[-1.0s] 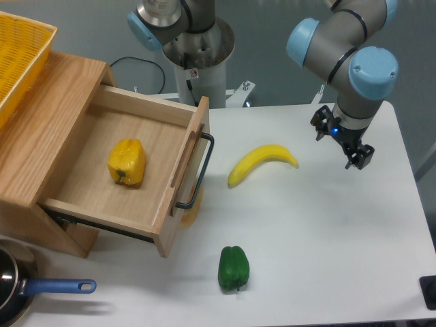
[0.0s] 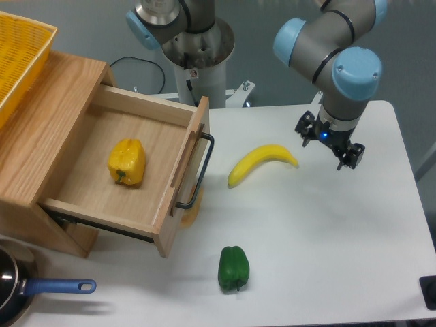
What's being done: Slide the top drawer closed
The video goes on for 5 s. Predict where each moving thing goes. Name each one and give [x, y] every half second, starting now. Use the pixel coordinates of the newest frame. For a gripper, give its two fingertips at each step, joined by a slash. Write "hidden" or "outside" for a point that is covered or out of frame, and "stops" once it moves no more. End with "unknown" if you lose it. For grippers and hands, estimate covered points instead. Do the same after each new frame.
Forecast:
wooden top drawer with black handle: [131, 166] [131, 166] [131, 166] [131, 166] [131, 166] [131, 166] [131, 166] [129, 165] [118, 162] [104, 158] [90, 154]
yellow bell pepper: [127, 161] [127, 161] [127, 161] [127, 161] [127, 161] [127, 161] [127, 161] [125, 161] [114, 159] [101, 155] [88, 152]
gripper: [339, 165]/[309, 143] [323, 169]/[287, 153] [298, 175]/[266, 162] [274, 169]/[262, 164] [255, 175]/[246, 173] [238, 171]/[233, 170] [225, 169]/[220, 168] [213, 168]/[208, 167] [201, 169]/[196, 167] [187, 166]/[182, 165] [171, 167]/[167, 165]

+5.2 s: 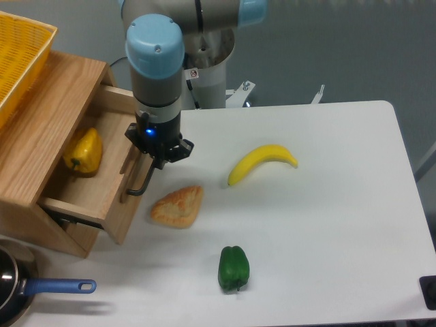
wooden top drawer with black handle: [84, 153] [66, 148] [50, 144] [42, 142] [34, 139] [27, 138] stops
yellow bell pepper: [82, 151] [74, 149] hidden hidden hidden hidden hidden hidden hidden hidden hidden
gripper: [164, 166]/[159, 164] [145, 165]/[140, 163] [128, 162]/[123, 160] [116, 159]/[111, 158] [106, 156]/[101, 154] [103, 155]/[99, 154] [100, 155]/[95, 153] [145, 163]/[134, 160] [223, 164]/[181, 154] [280, 158]/[241, 148] [318, 162]/[282, 144]

